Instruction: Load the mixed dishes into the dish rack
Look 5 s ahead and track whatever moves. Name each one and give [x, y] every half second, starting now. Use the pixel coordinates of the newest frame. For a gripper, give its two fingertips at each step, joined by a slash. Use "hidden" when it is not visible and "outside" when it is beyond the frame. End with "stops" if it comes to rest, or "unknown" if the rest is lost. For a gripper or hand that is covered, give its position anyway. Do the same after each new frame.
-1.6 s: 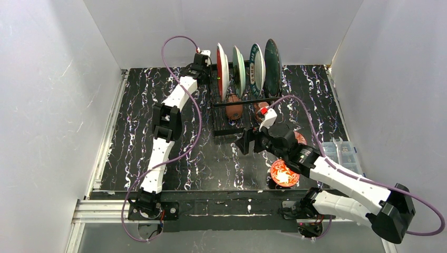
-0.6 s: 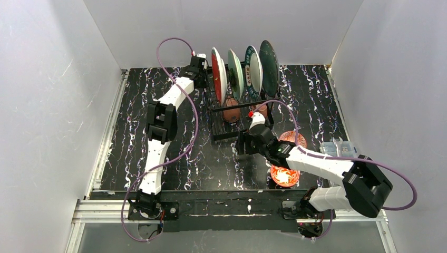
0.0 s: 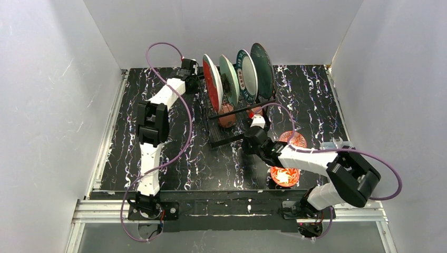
black dish rack with plates and mugs: [238, 96] [231, 101] [225, 107] [223, 108] [222, 108] [222, 109] [221, 109] [221, 109] [223, 106] stops
robot's left gripper: [192, 93]/[194, 92] [185, 102]/[186, 102] [178, 113]/[179, 113] [172, 120]/[181, 119] [162, 109]/[178, 110] [162, 100]/[178, 101] [166, 96]/[180, 98] [174, 100]/[178, 100] [177, 101]/[179, 102] [175, 104]/[178, 105] [173, 110]/[176, 110]
robot's right gripper: [243, 144]/[243, 144] [242, 144]/[242, 144] [244, 147]/[244, 147] [245, 147]/[245, 147] [244, 147]/[244, 147] [242, 145]/[242, 145] [237, 147]/[237, 147] [227, 160]/[227, 160] [222, 166]/[222, 166] [228, 162]/[228, 162] [234, 160]/[234, 160]

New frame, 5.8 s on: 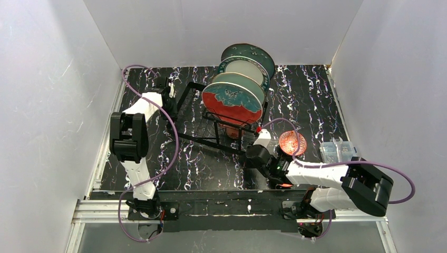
robot's left gripper: [171, 120]/[174, 120] [171, 129]/[174, 129] [171, 139]/[174, 139] [171, 144]/[174, 142] [165, 146]/[173, 143] [159, 121]/[174, 119] [163, 105]/[180, 107] [172, 91]/[188, 97] [181, 89]/[194, 96] [189, 97]/[196, 102] [193, 100]/[194, 102]
robot's right gripper: [244, 155]/[244, 155] [251, 150]/[251, 150] [254, 145]/[254, 145] [255, 144]/[255, 144] [254, 143]/[254, 143] [248, 146]/[248, 146] [241, 153]/[241, 153] [240, 155]/[240, 155] [244, 153]/[244, 153] [243, 155]/[243, 155] [244, 144]/[244, 144]

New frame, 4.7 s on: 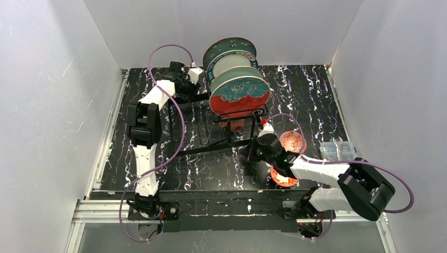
black dish rack with plates and mugs: [221, 103] [221, 103] [221, 103] [220, 103] [218, 104] [215, 107] [213, 109] [211, 111] stops
robot's left gripper: [190, 97]/[195, 100] [193, 100]/[194, 102] [190, 101]/[192, 102] [186, 105]/[188, 106] [182, 114]/[185, 114] [178, 125]/[181, 125] [179, 137]/[182, 137] [180, 145]/[183, 145] [180, 149]/[183, 148] stops
robot's right gripper: [242, 151]/[242, 151] [245, 143]/[245, 143] [248, 140]/[248, 140] [251, 135]/[251, 135] [251, 128]/[251, 128] [249, 120]/[249, 120] [246, 116]/[246, 116] [248, 111]/[249, 112] [252, 122]/[258, 122] [240, 144]/[247, 142] [243, 150]/[250, 149]

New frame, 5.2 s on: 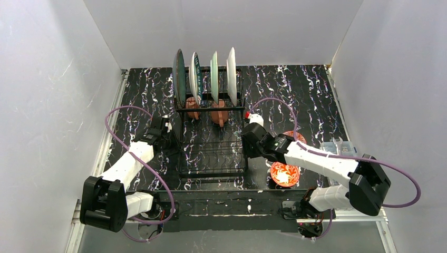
black dish rack with plates and mugs: [210, 114] [210, 114] [211, 113] [211, 109] [211, 105] [212, 100] stops
robot's left gripper: [180, 151]/[183, 150] [181, 151]/[183, 150] [184, 152]/[186, 151] [187, 151]/[190, 150] [188, 146]/[193, 144] [191, 151]/[196, 151] [192, 153]/[197, 154] [189, 153]/[195, 153] [184, 151]/[196, 152] [183, 151]/[199, 152] [183, 153]/[199, 153]
robot's right gripper: [244, 151]/[251, 149] [246, 153]/[247, 153] [249, 149]/[249, 149] [251, 139]/[251, 139] [252, 129]/[252, 129] [254, 120]/[254, 120] [253, 116]/[253, 116] [253, 114]/[261, 111] [256, 113]/[272, 108] [272, 118]/[292, 117] [282, 131]/[303, 133]

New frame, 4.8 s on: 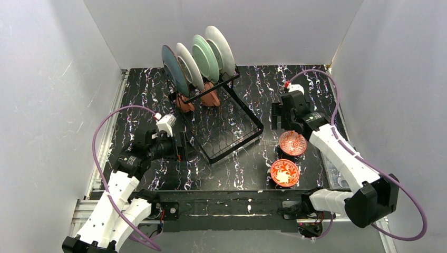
red geometric-patterned bowl: [293, 143] [293, 143] [293, 143] [293, 143] [293, 143] [294, 144] [294, 144] [290, 140] [286, 138] hidden hidden
robot's left gripper: [183, 152]/[199, 152] [184, 153]/[199, 154] [183, 153]/[199, 154] [184, 154]/[200, 154] [184, 155]/[200, 155] [184, 155]/[200, 155] [183, 155]/[200, 155] [184, 156]/[200, 155] [183, 156]/[200, 155] [183, 143]/[200, 143] [190, 142]/[205, 142]
robot's right gripper: [276, 123]/[297, 122] [283, 135]/[304, 137] [282, 143]/[300, 146] [279, 147]/[293, 148] [278, 148]/[287, 148] [282, 146]/[282, 146] [281, 144]/[281, 144] [276, 140]/[276, 140] [263, 138]/[264, 138] [248, 148]/[248, 148] [237, 165]/[237, 165]

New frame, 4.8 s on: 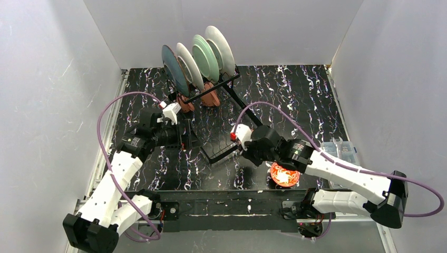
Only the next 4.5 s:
red geometric-patterned bowl: hidden [235, 154] [224, 163] [213, 173] [212, 175] [214, 175] [216, 173] [214, 168] [206, 157] [199, 150]
robot's left gripper: [186, 144]/[202, 144] [192, 143]/[206, 144] [194, 156]/[209, 162] [194, 162]/[211, 170] [197, 169]/[208, 175] [202, 171]/[206, 173] [207, 174]/[207, 175] [207, 168]/[208, 169] [199, 160]/[200, 160] [188, 149]/[189, 149]
robot's right gripper: [244, 155]/[244, 155] [234, 171]/[234, 171] [225, 184]/[225, 184] [221, 191]/[221, 191] [220, 193]/[220, 193] [220, 193]/[220, 193] [220, 192]/[220, 192] [230, 185]/[227, 170] [234, 174]/[238, 151] [238, 146]/[253, 129]

